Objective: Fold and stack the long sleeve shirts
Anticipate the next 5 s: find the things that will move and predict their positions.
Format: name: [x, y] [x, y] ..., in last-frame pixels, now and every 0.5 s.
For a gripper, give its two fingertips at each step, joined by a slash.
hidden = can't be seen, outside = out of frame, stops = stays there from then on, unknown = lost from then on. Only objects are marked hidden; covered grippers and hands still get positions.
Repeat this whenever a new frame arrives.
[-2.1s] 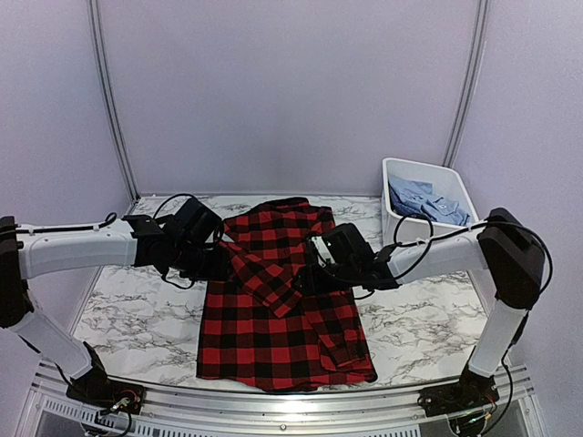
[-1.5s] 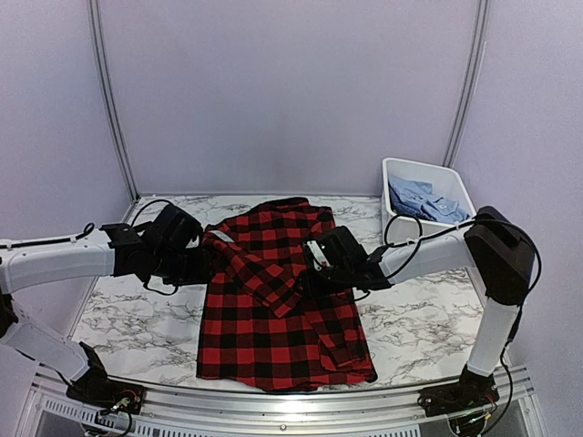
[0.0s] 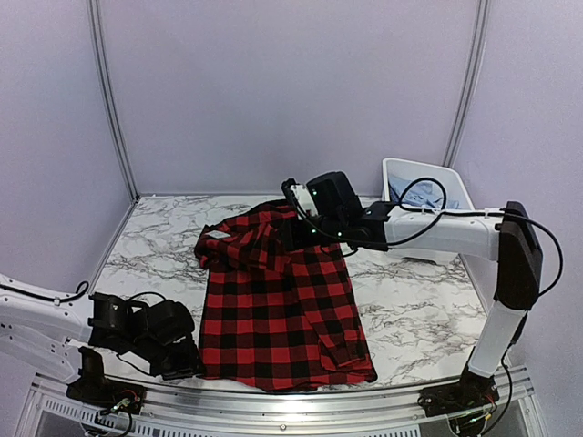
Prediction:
red and black plaid shirt: [280, 300] [280, 297] [283, 293] [294, 287] [299, 288] [305, 289] [306, 292] [305, 296] [305, 297] stops
robot's left gripper: [193, 375]/[205, 372] [202, 375]/[206, 374] [219, 364]/[219, 364] [254, 348]/[254, 348] [289, 352]/[289, 352] [293, 364]/[293, 364] [286, 363]/[301, 368] [264, 320]/[275, 321] [253, 281]/[259, 280] [249, 270]/[255, 268] [244, 279]/[250, 277]
robot's right gripper: [276, 235]/[276, 235] [271, 192]/[271, 192] [278, 161]/[278, 161] [314, 140]/[314, 140] [344, 133]/[344, 133] [353, 142]/[353, 142] [350, 161]/[350, 161] [338, 180]/[338, 180] [344, 170]/[344, 170] [298, 240]/[298, 240] [292, 297]/[292, 297]

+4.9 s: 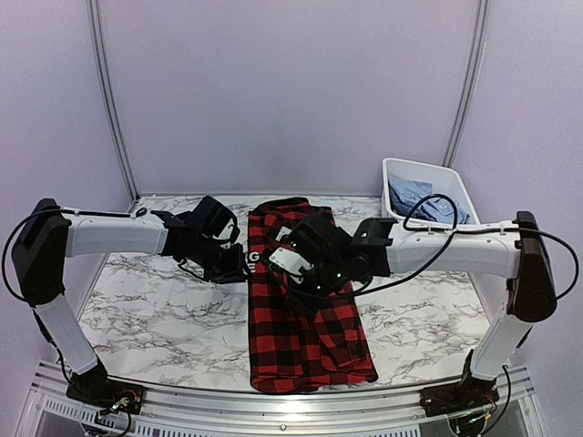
robot's left gripper: [245, 278]/[251, 277] [242, 282]/[248, 280] [239, 296]/[250, 293] [269, 316]/[280, 316] [286, 326]/[296, 328] [297, 341]/[308, 346] [296, 348]/[309, 357] [299, 347]/[299, 347] [301, 336]/[301, 336] [294, 338]/[305, 346] [272, 297]/[288, 302]
robot's right gripper: [290, 300]/[290, 300] [282, 333]/[282, 333] [283, 323]/[300, 307] [315, 282]/[328, 280] [311, 272]/[323, 273] [310, 270]/[321, 271] [309, 270]/[320, 272] [309, 270]/[320, 272] [307, 260]/[318, 262] [311, 263]/[323, 264] [318, 254]/[324, 254]

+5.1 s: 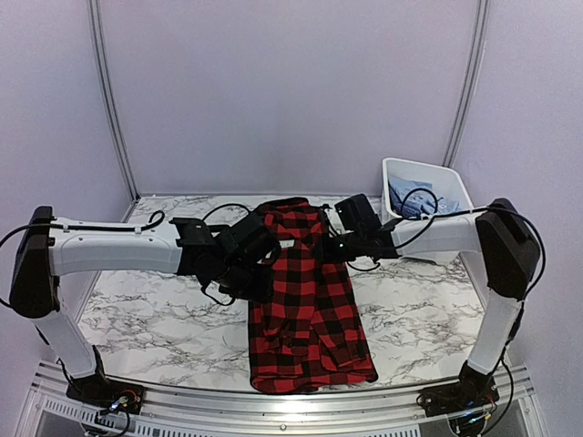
red and black plaid shirt: [304, 300] [304, 300] [304, 299] [304, 299] [303, 297] [294, 285] [288, 278] stops
robot's left gripper: [258, 292]/[273, 294] [238, 284]/[251, 283] [240, 260]/[252, 257] [241, 240]/[251, 238] [252, 232]/[253, 231] [247, 217]/[247, 217] [231, 221]/[245, 215] [247, 266]/[256, 263] [257, 307]/[264, 305] [250, 296]/[258, 294] [225, 329]/[237, 326]
robot's right gripper: [310, 254]/[313, 254] [313, 265]/[315, 265] [316, 262]/[327, 262] [344, 283]/[358, 282] [354, 296]/[368, 296] [351, 300]/[365, 300] [346, 306]/[359, 305] [343, 313]/[352, 313] [338, 313]/[346, 313] [337, 320]/[346, 320] [338, 333]/[350, 334]

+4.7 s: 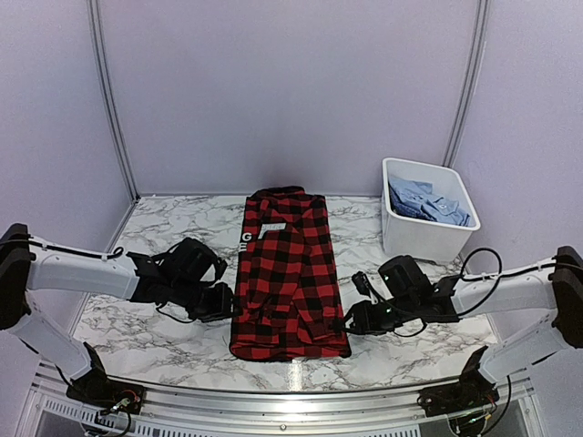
red and black plaid shirt: [288, 278] [288, 278] [288, 278] [288, 278] [288, 278] [288, 278] [288, 278] [287, 256] [286, 242] [285, 251] [284, 264]
robot's left gripper: [232, 315]/[242, 312] [226, 327]/[240, 324] [232, 319]/[247, 314] [244, 319]/[254, 315] [245, 324]/[253, 321] [241, 327]/[252, 322] [247, 324]/[247, 324] [254, 283]/[254, 283] [254, 249]/[254, 249] [254, 262]/[254, 262] [248, 292]/[248, 292]
robot's right gripper: [338, 328]/[349, 328] [336, 331]/[349, 332] [334, 330]/[348, 332] [332, 330]/[343, 332] [337, 332]/[339, 333] [337, 332]/[338, 333] [336, 330]/[336, 330] [329, 277]/[329, 277] [320, 250]/[320, 250] [322, 258]/[322, 258] [327, 284]/[327, 284]

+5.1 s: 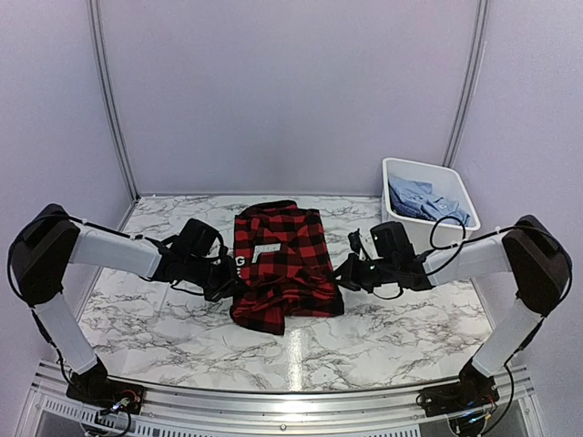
robot's left gripper: [248, 289]/[248, 289] [248, 274]/[248, 274] [241, 277]/[252, 268] [219, 273]/[240, 261] [224, 304]/[238, 299] [235, 297]/[242, 295] [248, 270]/[248, 270] [243, 252]/[247, 248] [233, 242]/[248, 231] [278, 263]/[283, 261] [287, 288]/[289, 287]
robot's right gripper: [329, 277]/[329, 277] [316, 245]/[316, 245] [315, 249]/[318, 250] [321, 243]/[336, 247] [325, 267]/[339, 266] [323, 272]/[335, 270] [321, 254]/[322, 254] [310, 232]/[319, 232] [324, 241]/[333, 240] [311, 268]/[311, 268] [291, 247]/[294, 247]

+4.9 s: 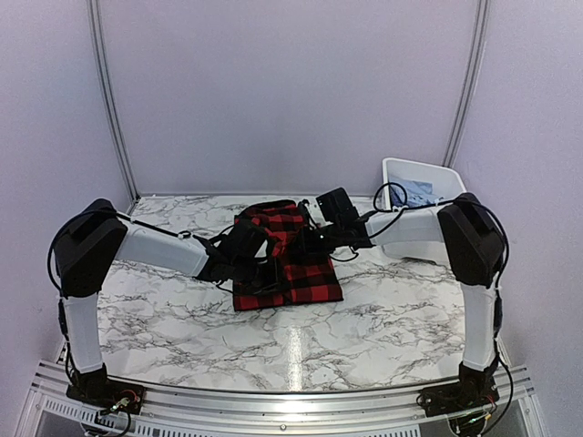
robot's left gripper: [287, 287]/[290, 286] [285, 291]/[287, 291] [284, 295]/[285, 295] [284, 295]/[285, 295] [284, 295]/[285, 295] [284, 295]/[285, 295] [284, 296]/[285, 295] [276, 284]/[278, 283] [260, 244]/[261, 243] [267, 249]/[268, 248] [281, 250]/[282, 249]
robot's right gripper: [291, 247]/[295, 248] [291, 246]/[304, 248] [303, 242]/[314, 243] [288, 256]/[289, 256] [277, 250]/[284, 252] [273, 244]/[284, 248] [291, 232]/[307, 237] [313, 231]/[325, 234] [290, 235]/[291, 235] [273, 249]/[276, 251] [286, 244]/[294, 246]

